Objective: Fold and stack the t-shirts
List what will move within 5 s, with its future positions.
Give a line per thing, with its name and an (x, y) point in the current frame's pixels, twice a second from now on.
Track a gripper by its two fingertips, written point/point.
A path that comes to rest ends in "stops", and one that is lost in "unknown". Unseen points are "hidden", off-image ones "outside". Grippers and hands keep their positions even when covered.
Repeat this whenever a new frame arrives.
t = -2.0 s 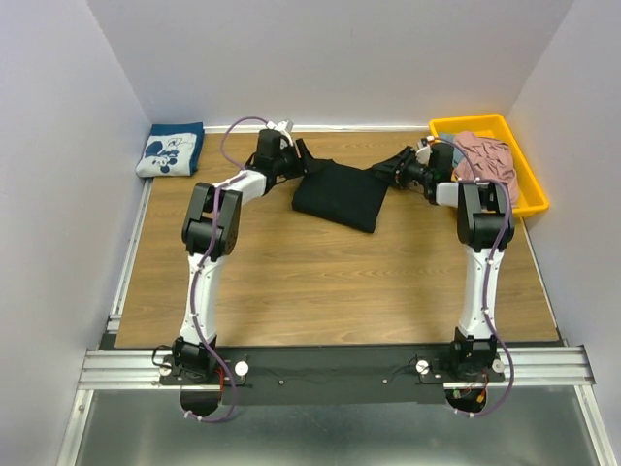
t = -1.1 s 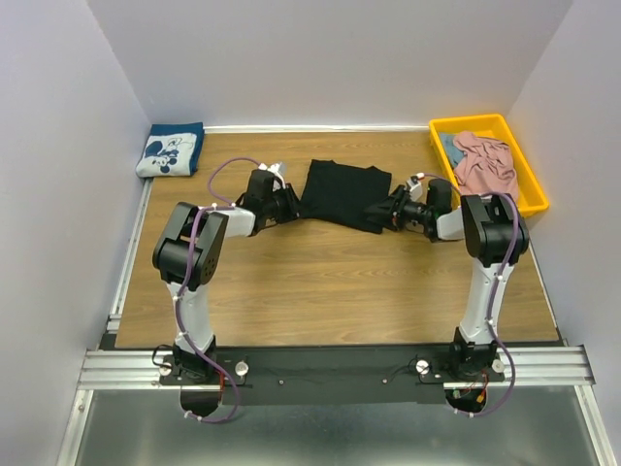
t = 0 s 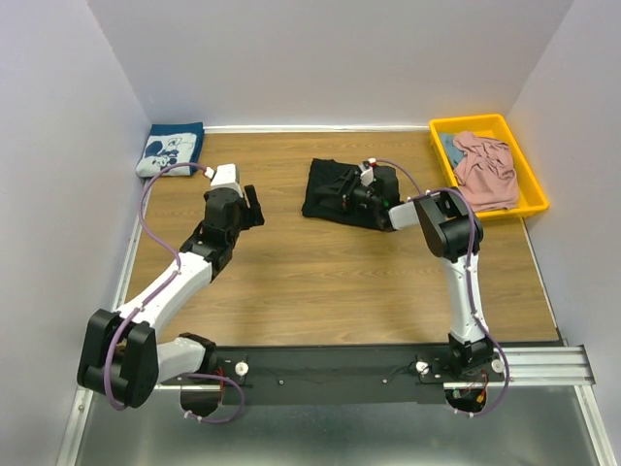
black t-shirt: (346, 195) (346, 195) (346, 195) (346, 195) (346, 195) (350, 195) (360, 194) stops
robot's left gripper: (234, 208)/(259, 204) (232, 209)/(258, 205) (233, 209)/(258, 206) (233, 209)/(258, 206) (233, 209)/(259, 206) (234, 209)/(260, 206) (237, 208)/(263, 205) (239, 212)/(266, 209) (236, 210)/(267, 206) (248, 214)/(277, 208) (285, 212)/(306, 199)
robot's right gripper: (316, 192)/(320, 204) (308, 174)/(312, 186) (293, 190)/(298, 202) (295, 186)/(306, 193) (339, 214)/(351, 219) (377, 210)/(389, 218) (369, 195)/(384, 199) (325, 214)/(343, 209) (323, 235)/(337, 228) (334, 229)/(334, 229) (331, 224)/(331, 224)

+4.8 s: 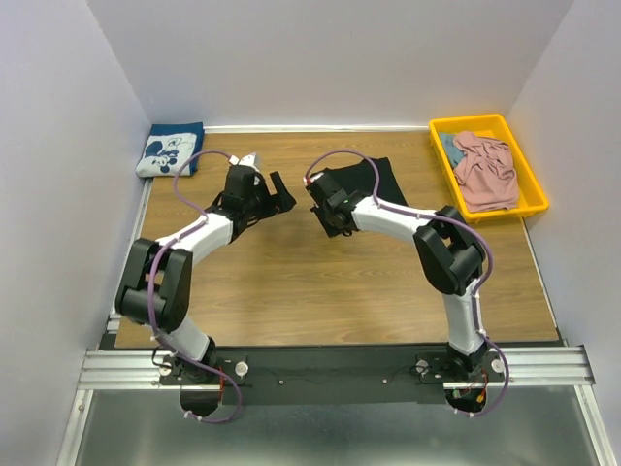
black t-shirt: (360, 194) (356, 193) (352, 194) (349, 194) (327, 183) (281, 166) (223, 151) (185, 144) (174, 147) stops
robot's left gripper: (269, 208)/(295, 200) (298, 212)/(315, 195) (312, 210)/(326, 191) (322, 197)/(323, 196) (305, 183)/(305, 183) (245, 157)/(245, 157) (187, 134)/(187, 134) (153, 114)/(153, 114) (124, 122)/(152, 132) (148, 120)/(179, 124) (220, 141)/(255, 135)
robot's right gripper: (333, 229)/(333, 229) (330, 221)/(330, 221) (326, 218)/(326, 218) (324, 218)/(324, 218) (326, 223)/(355, 212) (358, 244)/(390, 235) (353, 244)/(384, 235) (343, 232)/(374, 221) (340, 230)/(370, 219) (367, 230)/(399, 226) (455, 192)/(493, 207)

